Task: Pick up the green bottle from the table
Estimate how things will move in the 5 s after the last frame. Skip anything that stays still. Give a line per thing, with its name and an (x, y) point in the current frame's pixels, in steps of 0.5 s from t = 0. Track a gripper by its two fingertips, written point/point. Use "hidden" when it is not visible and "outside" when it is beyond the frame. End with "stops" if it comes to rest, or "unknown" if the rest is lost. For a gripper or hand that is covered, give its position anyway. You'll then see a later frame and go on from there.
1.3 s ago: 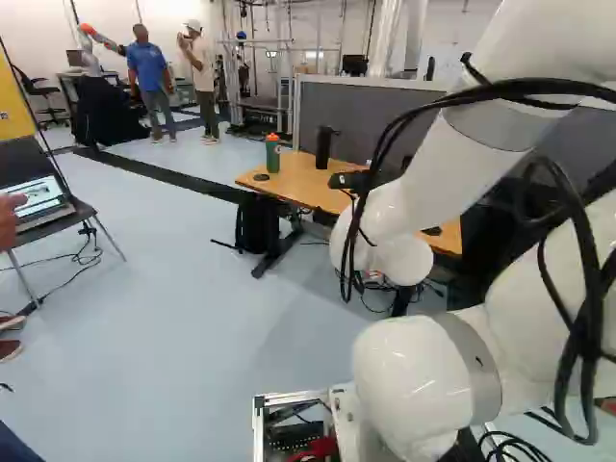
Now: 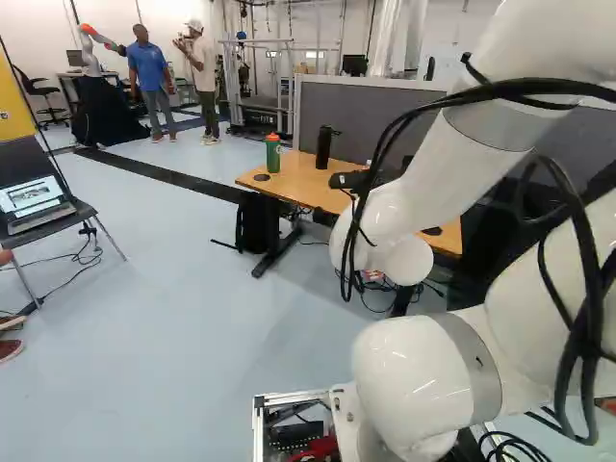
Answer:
green bottle with orange cap: (272, 153) (281, 155) (290, 156) (307, 160) (324, 165) hidden hidden hidden (337, 200) stops

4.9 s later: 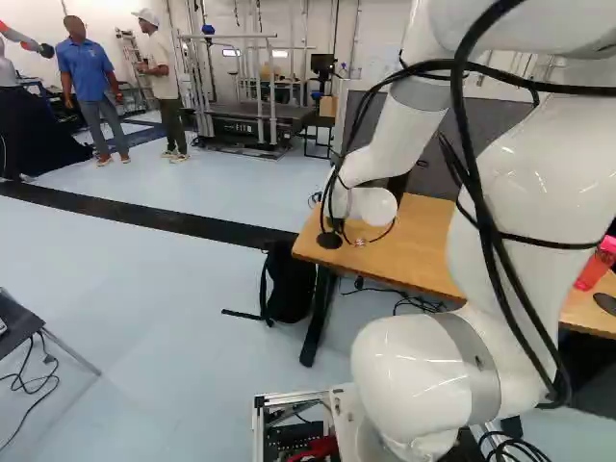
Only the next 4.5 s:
green bottle with orange cap: (337, 200) (337, 200) (339, 199) (343, 196) (345, 188) (346, 185) hidden hidden (345, 200) (344, 209)
robot's right gripper: (322, 195)/(359, 199) (322, 196)/(358, 201) (328, 197)/(351, 200) (332, 193)/(348, 195) (334, 184)/(350, 187) (337, 180)/(354, 182) (338, 183)/(355, 185) (336, 186)/(353, 189) (330, 196)/(348, 197) (326, 203)/(344, 203)

